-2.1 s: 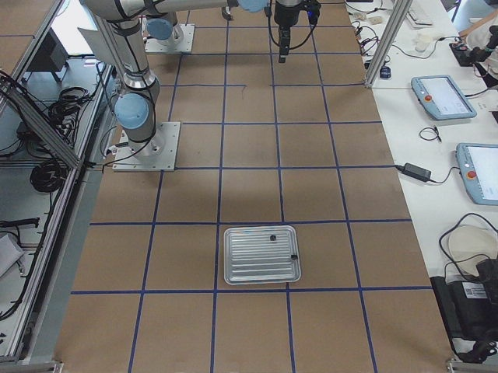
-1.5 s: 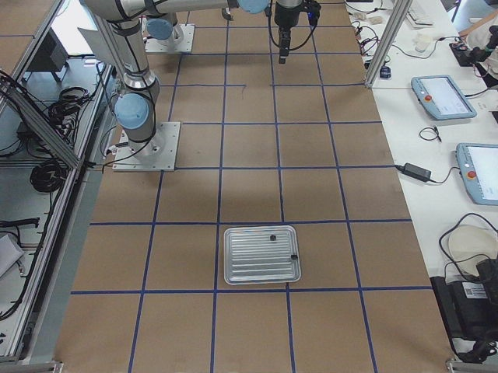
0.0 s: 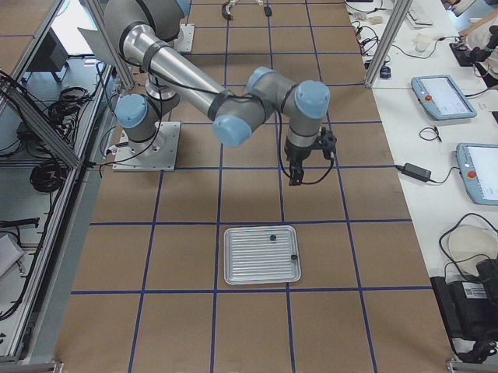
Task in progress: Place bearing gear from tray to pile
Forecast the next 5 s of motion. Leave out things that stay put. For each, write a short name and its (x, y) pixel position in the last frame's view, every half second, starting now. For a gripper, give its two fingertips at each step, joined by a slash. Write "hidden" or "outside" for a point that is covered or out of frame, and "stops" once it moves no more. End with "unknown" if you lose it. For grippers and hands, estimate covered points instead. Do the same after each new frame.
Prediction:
small black bearing gear: (294, 256) (294, 256) hidden hidden hidden hidden (314, 212) (300, 163) (285, 109) (272, 66) (267, 77)
robot's right gripper: (293, 189)/(296, 212) (287, 232)/(291, 257) (286, 242)/(290, 266) (289, 246)/(293, 267) (292, 256)/(293, 263) (294, 258)/(295, 261) (309, 216)/(310, 219) (315, 137)/(315, 139) (294, 84)/(294, 86) (269, 64)/(269, 66) (270, 66)/(271, 70)

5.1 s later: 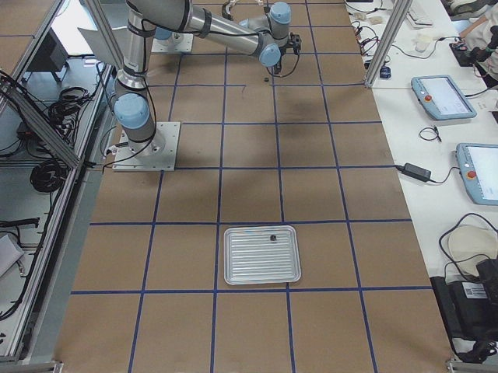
small black bearing gear: (266, 79) (266, 79) (266, 79) (266, 79) (266, 79) (266, 79) (266, 79) (267, 78) (272, 67) (277, 56) (279, 40)
small black bearing gear: (273, 238) (273, 238) (273, 238) (273, 238) hidden hidden hidden hidden hidden hidden (299, 133)
robot's left gripper: outside outside/(265, 3) (275, 22)/(273, 33) (276, 48)/(273, 59) (274, 62)/(270, 73) (272, 68)/(267, 79) (270, 72)/(266, 82) (268, 77)/(266, 82) (269, 77)/(267, 81) (275, 63)/(274, 66) (282, 32)/(282, 35)
robot's right gripper: (276, 67)/(276, 73) (296, 104)/(300, 121) (284, 172)/(290, 193) (273, 219)/(278, 243) (272, 227)/(277, 250) (273, 230)/(277, 251) (273, 234)/(276, 249) (274, 237)/(276, 245) (283, 234)/(284, 240) (300, 185)/(301, 190) (300, 120)/(299, 125)

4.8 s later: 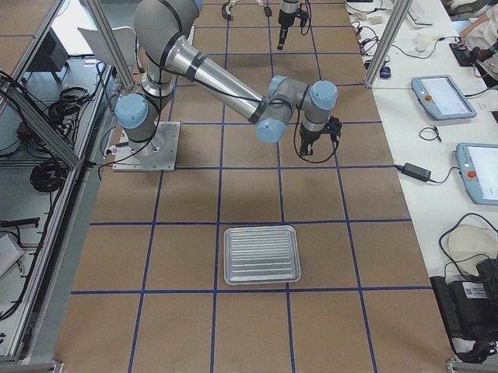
small black bearing gear: (280, 48) (277, 23) hidden hidden hidden hidden hidden hidden hidden hidden hidden
small black bearing gear: (304, 153) (289, 93) (281, 83) (273, 79) (268, 76) stops
robot's left gripper: (281, 42)/(281, 45) (277, 19)/(277, 21) (262, 10)/(262, 12) (255, 5)/(256, 7) (252, 6)/(252, 7) (251, 4)/(252, 9) (252, 2)/(253, 9) (253, 5)/(254, 10) (266, 7)/(266, 14) (277, 29)/(276, 38) (277, 49)/(274, 59)
robot's right gripper: (302, 142)/(302, 147) (288, 84)/(287, 88) (271, 68)/(270, 72) (282, 65)/(278, 78) (287, 65)/(286, 82) (268, 52)/(269, 69) (268, 59)/(269, 73) (273, 53)/(274, 69) (277, 51)/(276, 66) stops

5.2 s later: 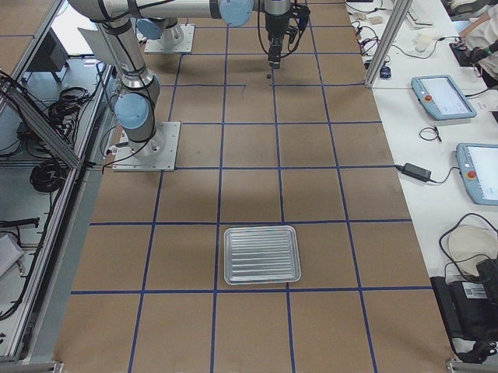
robot's left gripper: (275, 57)/(271, 67) (274, 67)/(268, 77) (273, 69)/(267, 79) (271, 74)/(269, 78) (273, 68)/(272, 70) (282, 38)/(282, 41) (275, 11)/(276, 13) (261, 2)/(262, 3) (256, 1)/(257, 3) stops

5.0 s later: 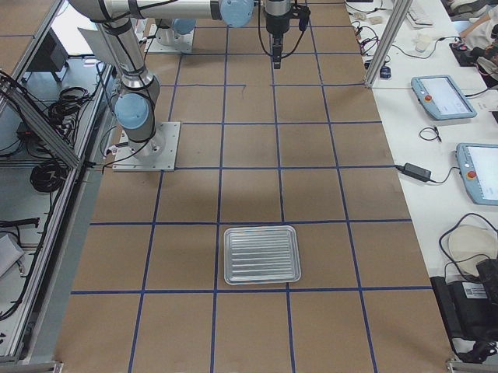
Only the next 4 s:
robot's left gripper: (254, 2)/(254, 5) (255, 1)/(255, 6) outside/(255, 6) (254, 1)/(254, 6) outside/(256, 4) outside/(264, 5) outside/(274, 8) outside/(268, 2) outside/(264, 0)

